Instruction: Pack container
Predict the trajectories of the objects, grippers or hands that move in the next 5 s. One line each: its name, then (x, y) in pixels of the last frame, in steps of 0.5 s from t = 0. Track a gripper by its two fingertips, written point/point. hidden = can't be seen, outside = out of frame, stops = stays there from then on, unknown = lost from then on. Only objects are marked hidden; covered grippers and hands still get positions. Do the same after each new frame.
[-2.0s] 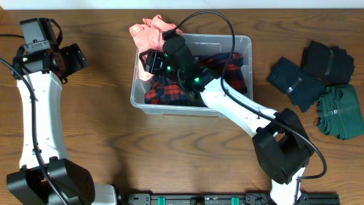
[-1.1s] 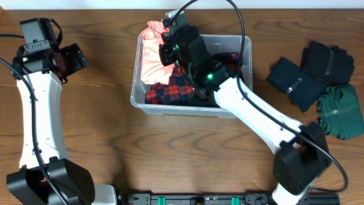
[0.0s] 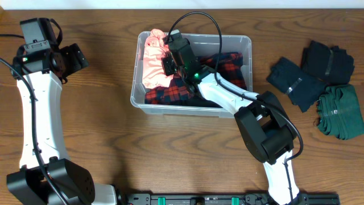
folded navy garment: (296, 84) (296, 84) (296, 84) (296, 84) (296, 84) (296, 84) (296, 84) (296, 84) (295, 82) (284, 81) (248, 59)
robot's right gripper: (167, 53)/(167, 53) (161, 52)/(169, 49) (206, 18)/(240, 10) (305, 44)/(334, 61) (304, 74)/(327, 93) (291, 88)/(312, 104) (289, 91)/(308, 106) (290, 92)/(307, 106) (297, 95)/(297, 95) (298, 83)/(298, 83) (280, 45)/(280, 46)

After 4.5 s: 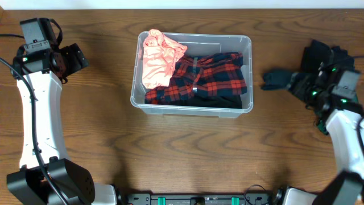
folded navy garment: (287, 82) (250, 60) (214, 39) (208, 43) (210, 53) (211, 56) stops
robot's right gripper: (296, 85)/(297, 86) (284, 49)/(284, 49) (222, 38)/(223, 38) (214, 54)/(215, 54) (213, 62)/(229, 64) (223, 41)/(239, 42) (211, 55)/(211, 55) (209, 54)/(213, 54) (271, 40)/(290, 45) (353, 89)/outside (345, 111)/(357, 137)

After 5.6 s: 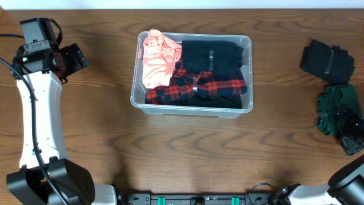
folded green garment: (340, 112) (340, 110) (328, 103) (302, 83) (261, 46) (197, 66) (160, 82) (161, 84) (163, 88) stops
robot's right gripper: (330, 118)/(341, 142) (336, 125)/(338, 128) (329, 120)/(329, 120) (319, 78)/(319, 78) (270, 46)/(270, 46) (188, 65)/(188, 65) (170, 77)/(170, 77) (162, 85)/(176, 69) (175, 69)/(175, 69) (169, 79)/(169, 79) (167, 83)/(167, 83)

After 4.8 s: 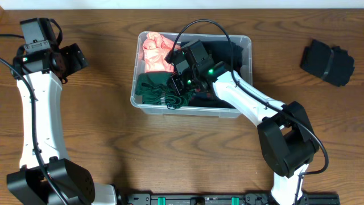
robot's right gripper: (168, 83)/(168, 83) (167, 79)/(167, 79) (171, 87)/(171, 87) (168, 101)/(168, 101) (165, 94)/(172, 91) (226, 45)/(244, 46) (318, 49)/(339, 64) (336, 65)/(357, 79) (335, 66)/(354, 77) (335, 69)/(342, 73) (337, 66)/(337, 66)

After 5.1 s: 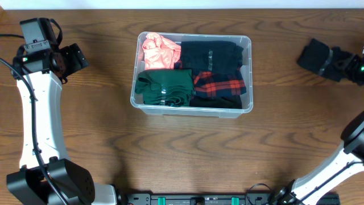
folded black garment: (324, 60) (277, 49) (233, 55) (217, 76) (217, 84) (218, 87) (219, 89) stops
robot's right gripper: (339, 62)/(339, 62) (302, 26)/(302, 26) (242, 56)/(242, 56) (227, 72)/(227, 72) (225, 77)/(235, 76) (240, 61)/(240, 61) (213, 80)/(213, 80) (210, 84)/(210, 84) (239, 58)/(268, 55) (261, 80)/(294, 78) (278, 66)/(315, 65)

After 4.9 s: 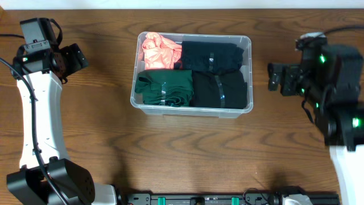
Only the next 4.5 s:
robot's left gripper: (48, 72)/(77, 59) (48, 72)/(77, 59) (48, 72)/(77, 59) (48, 72)/(77, 59) (48, 72)/(77, 59) (48, 72)/(77, 59) (48, 72)/(77, 59) (41, 64)/(74, 49) (72, 53)/(107, 46) (92, 92)/(123, 88)
robot's right gripper: (273, 65)/(309, 64) (269, 98)/(301, 96) (266, 113)/(296, 113) (270, 113)/(302, 114) stops

